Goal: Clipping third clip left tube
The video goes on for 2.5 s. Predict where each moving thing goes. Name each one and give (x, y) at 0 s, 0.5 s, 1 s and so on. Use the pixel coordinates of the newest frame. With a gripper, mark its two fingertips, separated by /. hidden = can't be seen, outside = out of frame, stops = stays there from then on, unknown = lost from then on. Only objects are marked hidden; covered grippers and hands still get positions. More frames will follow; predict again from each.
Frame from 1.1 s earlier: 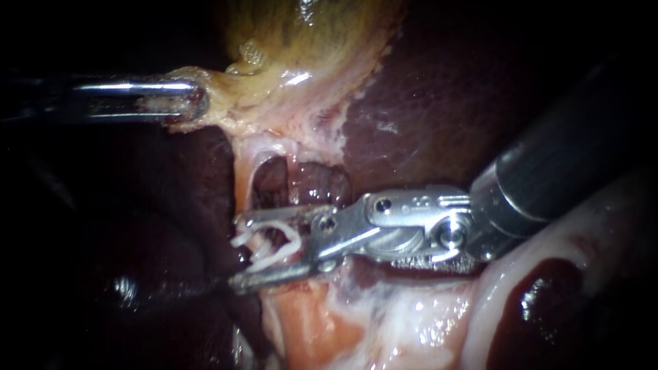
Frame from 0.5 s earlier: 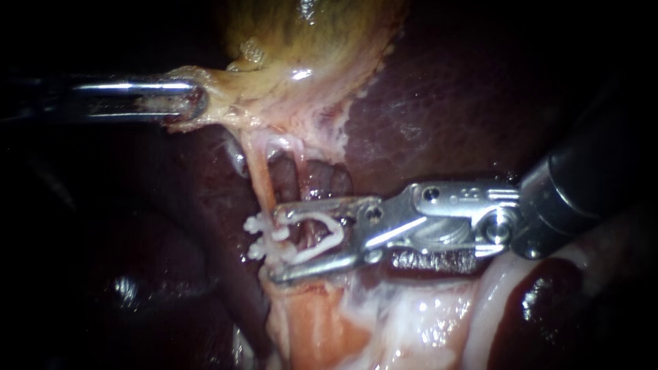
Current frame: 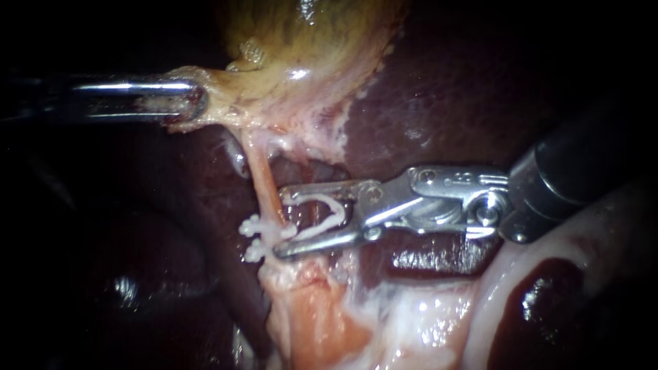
white surgical clip: (311, 219) (283, 208) (251, 196) (246, 177) (246, 160) (246, 154)
right gripper: (282, 195)/(276, 252) (255, 185)/(246, 239) (215, 176)/(207, 231) (205, 156)/(197, 211) (207, 143)/(200, 185) (209, 147)/(208, 162)

